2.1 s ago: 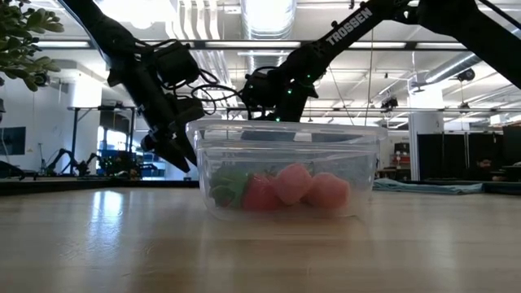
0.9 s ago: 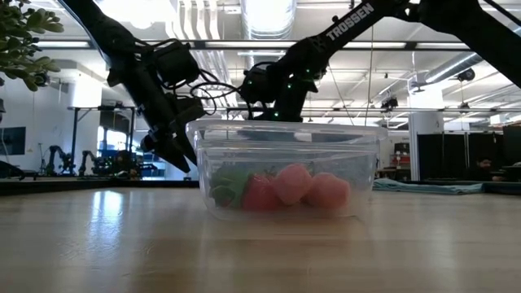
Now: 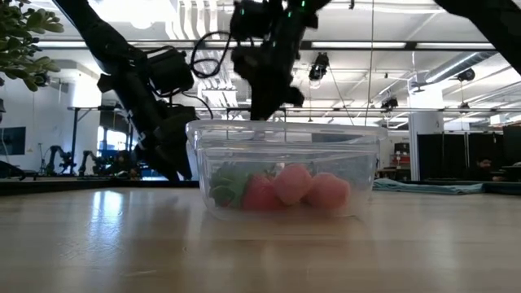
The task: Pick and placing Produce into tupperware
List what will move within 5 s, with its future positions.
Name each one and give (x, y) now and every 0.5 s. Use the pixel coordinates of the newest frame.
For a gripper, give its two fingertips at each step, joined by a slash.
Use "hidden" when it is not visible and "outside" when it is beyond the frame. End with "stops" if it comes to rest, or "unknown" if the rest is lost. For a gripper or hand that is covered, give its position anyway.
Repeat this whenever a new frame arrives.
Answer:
pink fruit piece: (259, 127) (273, 81) (272, 90) (267, 139) (263, 177) stops
robot's left gripper: (178, 182)/(188, 178) (183, 176)/(189, 171) (181, 164)/(185, 156) (174, 160)/(179, 149) (203, 120)/(197, 121) (222, 141)/(227, 138) (227, 151)/(237, 148) (235, 161)/(247, 158) (236, 166)/(243, 166) (234, 169)/(238, 169) (239, 169)/(239, 172)
robot's right gripper: (254, 120)/(258, 122) (269, 76)/(272, 80) (267, 82)/(271, 88) (256, 86)/(282, 101) (293, 2)/(315, 15) outside/(358, 6) (341, 2)/(362, 10) stops

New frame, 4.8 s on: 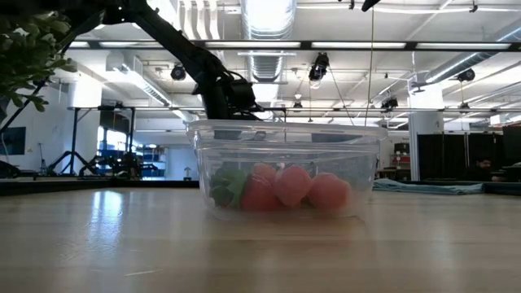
yellow lemon: hidden hidden hidden hidden hidden hidden (249, 107) (243, 152) (238, 179) stops
robot's left gripper: (233, 171)/(234, 173) (243, 169)/(242, 173) (240, 180)/(238, 184) (239, 180)/(238, 184) (238, 180)/(240, 182) (250, 137)/(250, 135) (256, 105)/(247, 98) (254, 126)/(251, 115) (248, 135)/(248, 123) (224, 139)/(239, 134) (223, 169)/(240, 166)
robot's right gripper: (341, 1)/(363, 10) outside outside/(375, 1) outside/(375, 1) outside/(375, 1) outside/(377, 2) outside outside outside outside outside

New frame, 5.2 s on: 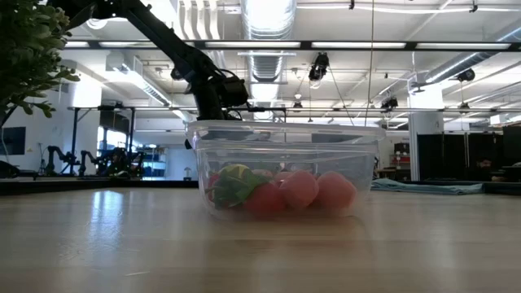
dark red strawberry: hidden hidden hidden hidden hidden hidden hidden hidden (255, 112) (264, 170) (265, 177)
robot's left gripper: (218, 171)/(235, 170) (210, 175)/(228, 175) (205, 179)/(224, 179) (207, 185)/(224, 184) (209, 187)/(222, 186) (211, 187)/(219, 187) (218, 181)/(223, 180) (255, 93)/(259, 88) (258, 103)/(265, 95) (252, 144)/(269, 133) (234, 64)/(251, 37)
robot's right gripper: outside outside/(411, 7) outside/(411, 6) outside/(411, 7) outside/(411, 7) outside/(411, 7) outside/(410, 10) (413, 23)/(437, 33) (419, 16)/(438, 27) (426, 14)/(443, 26) (380, 37)/(387, 45)

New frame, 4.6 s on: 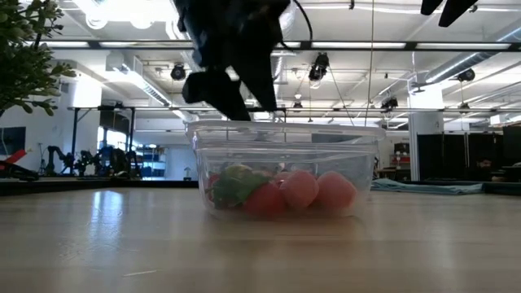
dark purple berry: hidden hidden hidden hidden hidden hidden hidden hidden hidden (284, 145) (293, 165)
robot's left gripper: (252, 129)/(272, 113) (223, 60)/(239, 40) (176, 95)/(188, 94) (165, 129)/(175, 132) (174, 129)/(187, 131) (175, 130)/(188, 131) (172, 132)/(184, 134) (159, 141)/(171, 145) (158, 141)/(169, 145) (160, 142)/(170, 145) (164, 144)/(171, 146)
robot's right gripper: (425, 16)/(442, 27) (356, 49)/(360, 58) (281, 97)/(287, 112) (266, 157)/(268, 161) (268, 173)/(268, 175) (261, 180)/(263, 181) (258, 186)/(261, 187) (259, 189)/(261, 189) (259, 189)/(261, 189) (290, 112)/(290, 118) (306, 129)/(307, 139)

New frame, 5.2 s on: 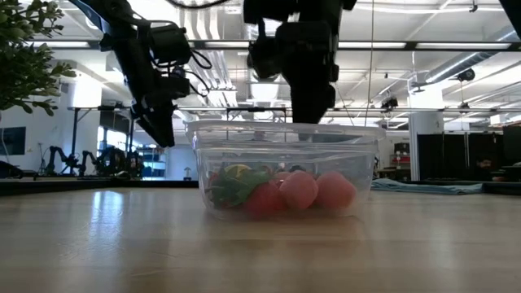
robot's left gripper: (165, 145)/(172, 145) (190, 146)/(187, 147) (193, 180)/(200, 180) (197, 173)/(217, 168) (199, 174)/(218, 167) (205, 187)/(225, 179) (203, 187)/(223, 180) (207, 186)/(221, 181) (209, 184)/(220, 181) (211, 189)/(223, 186) (213, 189)/(221, 187)
robot's right gripper: (299, 130)/(303, 139) (287, 75)/(298, 84) (312, 43)/(324, 47) (328, 49)/(339, 50) stops

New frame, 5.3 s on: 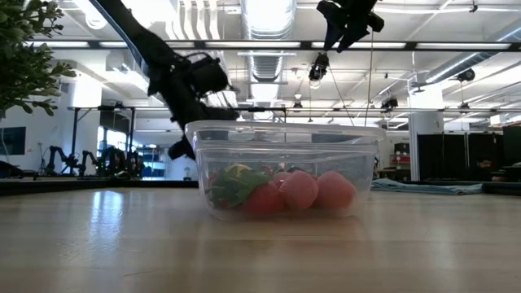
yellow lemon: (237, 181) (237, 181) (242, 181) (247, 182) stops
dark red strawberry: (265, 177) (265, 177) (272, 178) (279, 178) stops
dark purple berry: (297, 174) (297, 174) (318, 177) (339, 180) (343, 181) stops
red strawberry with green leaves: hidden (247, 100) (267, 102) (287, 104) (313, 156) (318, 169) stops
clear plastic tupperware: (286, 168) (286, 168) (297, 168) (309, 168) stops
robot's left gripper: (220, 174)/(227, 170) (248, 105)/(251, 97) (266, 119)/(271, 103) (284, 123)/(295, 104) (282, 122)/(302, 88) (265, 78)/(270, 63) (237, 130)/(229, 134) (238, 163)/(225, 169) (239, 180)/(227, 187) (237, 187)/(224, 194) (234, 189)/(224, 195)
robot's right gripper: (325, 51)/(337, 52) (329, 58)/(342, 60) (330, 58)/(341, 59) (330, 56)/(340, 57) (333, 52)/(342, 52) (339, 42)/(348, 42) (341, 46)/(350, 46) (344, 51)/(354, 51) stops

